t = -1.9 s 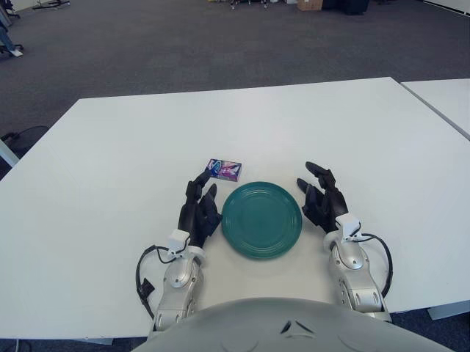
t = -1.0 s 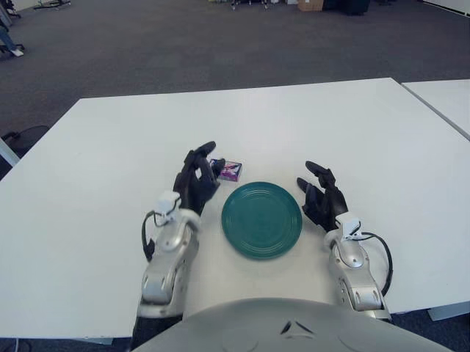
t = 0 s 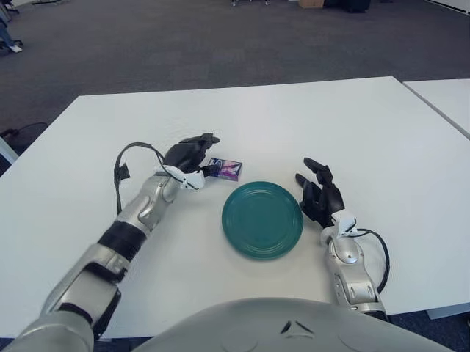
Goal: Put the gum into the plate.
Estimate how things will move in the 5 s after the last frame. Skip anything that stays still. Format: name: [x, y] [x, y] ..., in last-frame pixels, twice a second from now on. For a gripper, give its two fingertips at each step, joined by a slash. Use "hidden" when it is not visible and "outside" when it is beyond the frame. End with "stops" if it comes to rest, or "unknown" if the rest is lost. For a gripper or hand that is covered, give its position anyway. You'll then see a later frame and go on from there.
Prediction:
purple and blue gum pack: [224, 170] [224, 170] [224, 170] [225, 168] [224, 162] [222, 161] [217, 157] [220, 143] [226, 135] [240, 164] [256, 194]
left gripper: [219, 168]/[219, 140] [228, 177]/[234, 151] [226, 185]/[232, 157] [228, 182]/[234, 156] [226, 175]/[235, 151] [223, 173]/[234, 151] [218, 169]/[227, 149] [220, 157]/[232, 134] [225, 152]/[241, 126] [236, 179]/[257, 156] [248, 207]/[275, 188]

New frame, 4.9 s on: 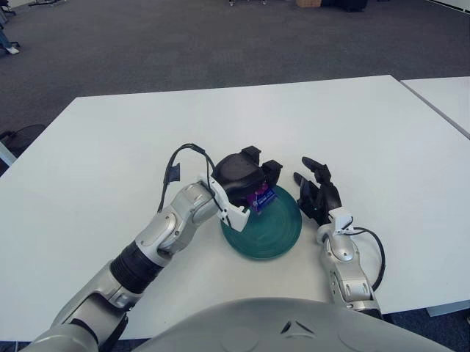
purple and blue gum pack: [256, 191] [256, 208] [257, 222] [259, 221] [264, 220] [268, 221] stops
left gripper: [248, 205]/[273, 186] [247, 218]/[282, 198] [246, 228]/[289, 209] [247, 229]/[288, 207] [251, 231]/[288, 203] [258, 236]/[291, 203] [252, 229]/[284, 189] [248, 191]/[259, 155] [225, 166]/[223, 143] [209, 167]/[205, 151] [208, 172]/[202, 156]

